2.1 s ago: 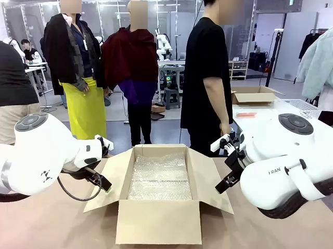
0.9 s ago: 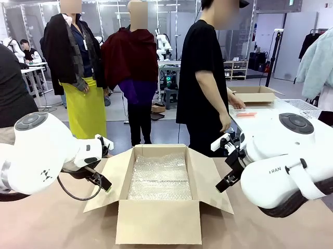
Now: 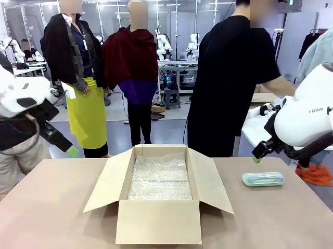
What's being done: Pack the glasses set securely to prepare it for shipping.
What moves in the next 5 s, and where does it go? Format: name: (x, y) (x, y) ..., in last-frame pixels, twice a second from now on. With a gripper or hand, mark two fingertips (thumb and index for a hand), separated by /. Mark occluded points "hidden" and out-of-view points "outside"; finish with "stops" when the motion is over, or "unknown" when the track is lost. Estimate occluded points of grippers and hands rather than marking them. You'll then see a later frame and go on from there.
pink glasses case: hidden hidden hidden (253, 92) hidden (243, 89) (241, 89) (240, 89) (242, 91) (244, 91) (245, 92)
hand on the left: outside outside outside (262, 84)/(265, 89) (255, 87)/(256, 92) (244, 87)/(246, 93) (240, 86)/(242, 92) (239, 86)/(241, 92) (242, 89)/(244, 95) (243, 90)/(245, 95) (244, 90)/(247, 96)
hand on the right: outside outside outside (255, 82)/(260, 83) (245, 82)/(249, 84) (238, 83)/(242, 86) (235, 83)/(239, 86) (234, 83)/(239, 86) (238, 85)/(243, 87) (239, 86)/(244, 88) (240, 86)/(246, 89)
robot's left gripper: (76, 154)/(62, 142) (70, 146)/(58, 133) stops
robot's right gripper: (276, 153)/(256, 161) (284, 155)/(261, 160) (284, 155)/(261, 160) (294, 150)/(281, 161) (289, 149)/(295, 161) (270, 157)/(278, 170) (265, 163)/(273, 177) (261, 166)/(269, 180) (259, 173)/(267, 188) (260, 180)/(264, 188) (260, 177)/(265, 186)

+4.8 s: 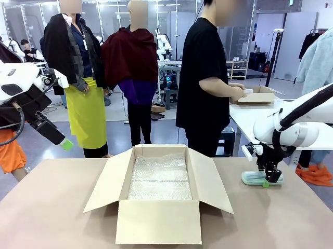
green glasses case: (262, 178) (264, 165) (241, 149) (191, 150) (184, 158) (176, 167) (168, 175) stops
pink glasses case: (245, 92) (246, 92) hidden (247, 94) hidden hidden hidden hidden hidden (248, 147) (254, 176)
hand on the left: (243, 90)/(246, 96) (245, 91)/(247, 97) outside (246, 93)/(248, 99) outside outside outside outside outside (247, 144)/(254, 150) (255, 171)/(264, 179)
hand on the right: (240, 86)/(245, 89) (241, 87)/(247, 90) outside (242, 90)/(248, 92) outside outside outside outside outside outside (247, 103)/(253, 106)
robot's right gripper: (259, 178)/(265, 187) (261, 166)/(266, 173) (245, 150)/(248, 156) (191, 151)/(191, 158) (170, 166)/(168, 173) (169, 170)/(167, 181) (170, 169)/(167, 180) (170, 170)/(167, 181) (170, 170)/(167, 181) (171, 158)/(168, 169) (194, 142)/(186, 153)

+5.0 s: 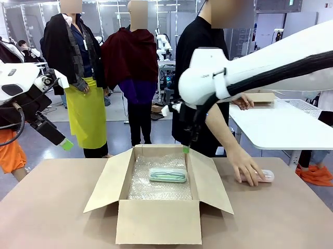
hand on the left: (255, 171)/(264, 179) (254, 143)/(260, 151) (232, 138)/(231, 146) (244, 134)/(244, 141) (276, 135)/(280, 143) (273, 138)/(274, 144) (265, 110)/(267, 116) (266, 93)/(269, 97) (283, 118)/(286, 123) (290, 132)/(290, 137) outside
hand on the right: (247, 103)/(253, 106) (243, 100)/(249, 101) (236, 96)/(240, 97) (236, 97)/(240, 99) outside outside (240, 83)/(244, 84) (246, 84)/(252, 82) outside outside (255, 95)/(262, 93)
robot's right gripper: (194, 142)/(186, 153) (248, 163)/(232, 170) (296, 171)/(272, 174) (296, 171)/(272, 174) (289, 163)/(270, 170) (273, 157)/(278, 172) (265, 149)/(276, 166) (253, 151)/(262, 165) (252, 155)/(260, 168) (251, 166)/(257, 178) (250, 171)/(256, 183)

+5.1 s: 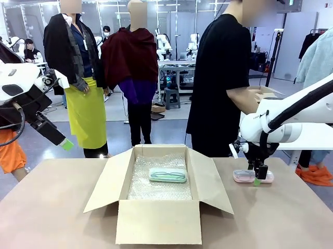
pink glasses case: (253, 176) (253, 176) (254, 172) (257, 144) (250, 141) (206, 143) (171, 161) (166, 183) (165, 192) stops
open brown cardboard box: (253, 95) (253, 95) (249, 95) (249, 98) (252, 103) (261, 108) (261, 108) hidden hidden hidden hidden
bubble wrap sheet: hidden hidden hidden hidden (276, 109) (263, 88) hidden hidden hidden hidden hidden
hand on the right: (255, 95)/(262, 93) outside outside outside (234, 97)/(238, 99) (241, 97)/(248, 100) outside outside outside outside outside
robot's right gripper: (250, 172)/(256, 185) (251, 177)/(254, 185) (252, 171)/(255, 179) (254, 144)/(257, 153) (248, 141)/(249, 149) (208, 144)/(205, 151) (175, 162)/(171, 170) (167, 185)/(162, 195) (168, 190)/(163, 204) (168, 181)/(163, 196) (168, 182)/(163, 197)

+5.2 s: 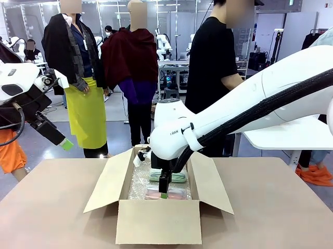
hand on the left: outside outside outside (246, 94)/(249, 97) (230, 82)/(232, 87) (232, 116)/(228, 123) (219, 134)/(211, 137) (223, 132)/(216, 136) stops
robot's left gripper: (70, 148)/(58, 134) (70, 148)/(58, 134) (75, 147)/(59, 142) (83, 146)/(70, 152) (81, 154)/(74, 166) (88, 159)/(81, 171) (89, 160)/(82, 172) (87, 161)/(80, 173) (83, 167)/(79, 181) (96, 166)/(94, 180) (103, 168)/(101, 183)
robot's right gripper: (168, 183)/(163, 197) (168, 183)/(163, 197) (174, 162)/(168, 176) (203, 143)/(188, 154) (238, 137)/(216, 145) (280, 148)/(252, 152) (285, 148)/(257, 151) stops

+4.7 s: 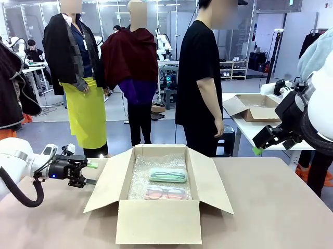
green glasses case: (168, 175) (168, 175) (168, 175) (168, 175) (168, 175) (168, 175) (158, 175) (134, 173) (109, 174) (88, 175) (80, 175)
pink glasses case: (165, 193) (165, 193) (165, 193) (165, 193) (165, 193) (165, 193) (155, 193) (130, 191) (102, 192) (78, 194) (69, 193)
open cardboard box lined with bubble wrap: (159, 189) (159, 189) (159, 189) (159, 189) (158, 189) (158, 188) (147, 188) (119, 186) (90, 188) (65, 188) (55, 187)
hand on the left: (222, 134)/(215, 137) (223, 133)/(215, 137) (230, 132)/(224, 137) (238, 126)/(234, 132) (247, 118)/(243, 125) (255, 111)/(253, 117) (257, 109)/(254, 116) (257, 109)/(254, 116) (257, 109)/(254, 116) (256, 109)/(253, 115) (253, 107)/(250, 115)
robot's left gripper: (99, 167)/(97, 182) (106, 169)/(104, 183) (106, 170)/(105, 179) (103, 170)/(103, 171) (102, 170)/(102, 170) (102, 170)/(102, 170) (93, 169)/(93, 169) (65, 168)/(65, 168) (35, 168)/(35, 169) (11, 166)/(11, 167) (1, 165)/(2, 166)

